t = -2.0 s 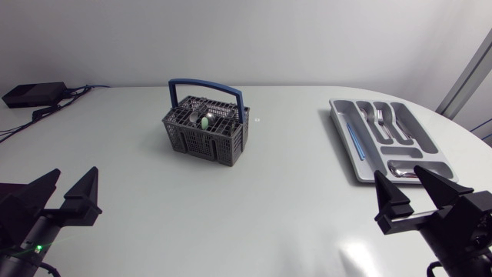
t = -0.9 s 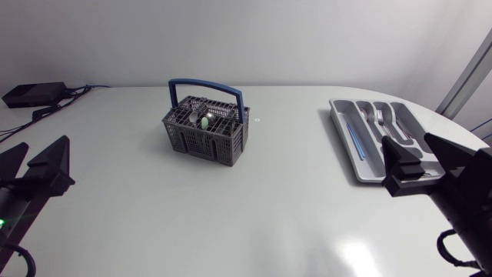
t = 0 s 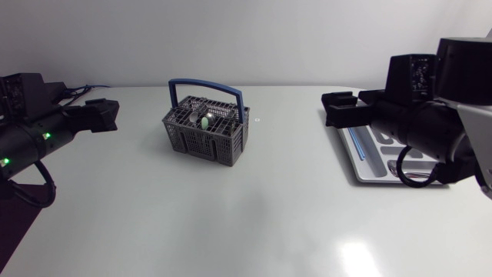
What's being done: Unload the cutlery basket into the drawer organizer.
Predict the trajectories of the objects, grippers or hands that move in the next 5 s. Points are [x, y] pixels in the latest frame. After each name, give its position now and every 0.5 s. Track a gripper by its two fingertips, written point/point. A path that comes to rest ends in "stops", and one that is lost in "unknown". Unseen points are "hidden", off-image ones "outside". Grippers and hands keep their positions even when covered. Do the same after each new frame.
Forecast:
small metal spoon: [230, 132] [230, 132] [230, 132] [230, 132] [230, 132] [230, 132] [230, 132] [230, 130] [233, 120] [236, 110] [303, 126]
robot's left gripper: [85, 114]/[124, 109] [108, 112]/[145, 109] [133, 112]/[165, 111] [157, 122]/[184, 122] [168, 120]/[193, 121] [173, 122]/[197, 124] [174, 121]/[197, 124] [174, 122]/[197, 124] [174, 123]/[197, 126] [175, 123]/[198, 126] [178, 124]/[202, 127]
robot's right gripper: [319, 99]/[358, 97] [287, 98]/[324, 97] [261, 108]/[295, 110] [239, 116]/[269, 118] [231, 124]/[256, 125] [225, 128]/[243, 129] [226, 131]/[235, 131] [227, 130]/[228, 130] [226, 118]/[226, 118] [231, 92]/[231, 92] [305, 109]/[305, 109]

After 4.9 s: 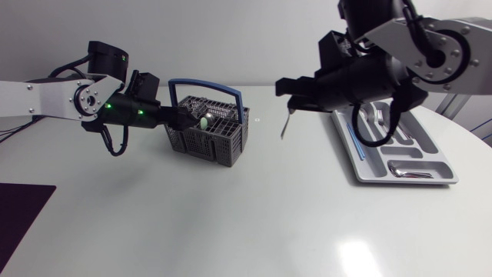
small metal spoon: [288, 122] [363, 142] [407, 159] [413, 167] [412, 170] stops
robot's left gripper: [176, 123]/[200, 127] [180, 125]/[203, 128] [179, 126]/[203, 130] [179, 126]/[203, 130] [179, 129]/[202, 133] [179, 127]/[202, 130] [189, 130]/[210, 135] [190, 119]/[214, 126] [195, 124]/[216, 130] [200, 122]/[213, 126] [204, 127]/[210, 129]
robot's right gripper: [288, 107]/[288, 107] [363, 133]/[363, 133] [406, 144]/[406, 144] [402, 156]/[408, 155] [380, 148]/[411, 144] [347, 146]/[379, 142] [304, 147]/[335, 142] [287, 142]/[315, 136] [275, 150]/[303, 142] [270, 152]/[298, 143] [269, 152]/[297, 143]

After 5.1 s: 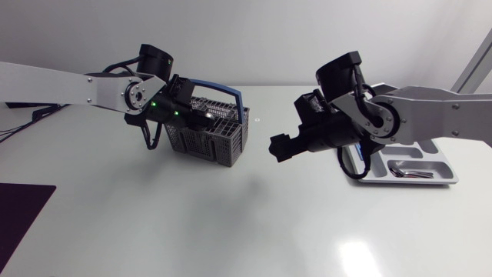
green plastic spoon: hidden hidden [199, 118] [208, 126] [218, 134] [226, 146] [234, 161] [242, 173] [251, 176] [287, 169] [341, 157]
robot's left gripper: [206, 127]/[209, 128] [206, 125]/[207, 125] [199, 103]/[200, 104] [190, 90]/[191, 91] [211, 115]/[212, 115] [231, 142]/[231, 142] [237, 150]/[237, 150] [235, 145]/[239, 147] [204, 108]/[221, 108] [174, 104]/[198, 113] [174, 106]/[196, 124]
robot's right gripper: [268, 152]/[297, 143] [268, 153]/[296, 143] [265, 154]/[293, 143] [262, 152]/[287, 133] [249, 167]/[269, 145] [232, 169]/[248, 148] [231, 166]/[236, 158] [230, 165]/[230, 165] [244, 178]/[244, 178] [281, 168]/[281, 168] [332, 158]/[332, 158]

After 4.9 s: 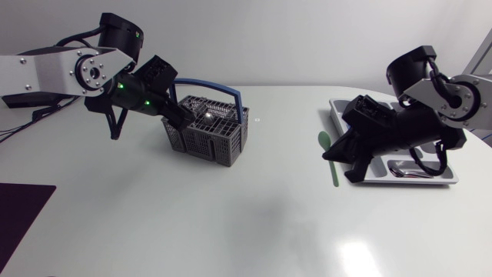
green plastic spoon: [330, 158] [385, 152] [406, 161] [417, 170] [413, 174] stops
robot's left gripper: [173, 107]/[195, 125] [176, 103]/[197, 123] [176, 94]/[198, 114] [177, 98]/[198, 118] [178, 108]/[196, 125] [177, 105]/[196, 119] [181, 107]/[196, 116] [184, 112]/[193, 118] [192, 116]/[196, 118] [194, 121]/[195, 122] [191, 118]/[192, 119]
robot's right gripper: [323, 159]/[323, 159] [376, 152]/[376, 152] [410, 161]/[410, 161] [417, 180]/[417, 167] [399, 180]/[402, 154] [363, 169]/[373, 142] [321, 170]/[334, 143] [300, 175]/[313, 147] [292, 178]/[305, 150] [293, 184]/[306, 156] [290, 191]/[302, 163]

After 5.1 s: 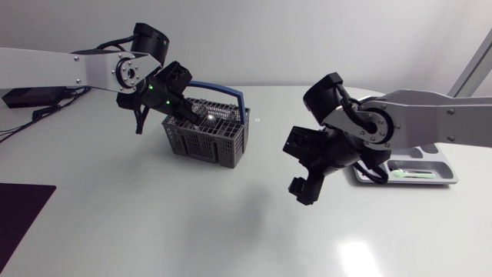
white plastic spoon: [198, 130] [194, 121] [193, 103] [210, 119] [236, 145] [250, 153] [257, 154] [283, 156] [324, 161] [370, 165] [402, 173]
robot's left gripper: [191, 115]/[191, 116] [184, 101]/[184, 102] [175, 78]/[175, 79] [197, 109]/[198, 109] [224, 137]/[225, 137] [237, 145]/[238, 145] [239, 144]/[240, 144] [231, 118]/[232, 118] [190, 83]/[191, 83] [195, 99]/[195, 99] [194, 109]/[213, 114]
robot's right gripper: [290, 193]/[302, 164] [290, 194]/[302, 165] [288, 185]/[303, 155] [271, 179]/[288, 147] [242, 167]/[261, 136] [238, 163]/[252, 140] [246, 151]/[247, 149] [244, 158]/[245, 156] [280, 171]/[281, 169] [356, 171]/[356, 170] [391, 180]/[391, 179]

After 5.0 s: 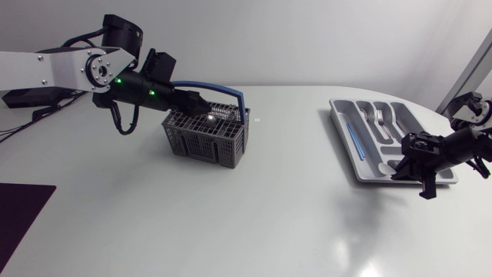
shiny metal spoon: [214, 130] [214, 130] [214, 130] [214, 130] [214, 130] [214, 130] [214, 130] [213, 129] [213, 127] [207, 113] [202, 90]
robot's left gripper: [194, 109]/[213, 114] [195, 110]/[214, 117] [196, 108]/[216, 116] [198, 115]/[218, 123] [198, 120]/[213, 124] [204, 120]/[215, 122] [212, 125]/[217, 126] [216, 126]/[217, 126] [213, 118]/[214, 118] [204, 98]/[204, 98] [196, 77]/[196, 77]
robot's right gripper: [391, 180]/[391, 179] [409, 179]/[409, 173] [417, 167]/[419, 142] [376, 159]/[386, 134] [336, 170]/[347, 144] [314, 178]/[326, 151] [305, 182]/[316, 154] [304, 187]/[315, 158] [301, 187]/[312, 159] [299, 188]/[309, 159] [298, 178]/[309, 148]

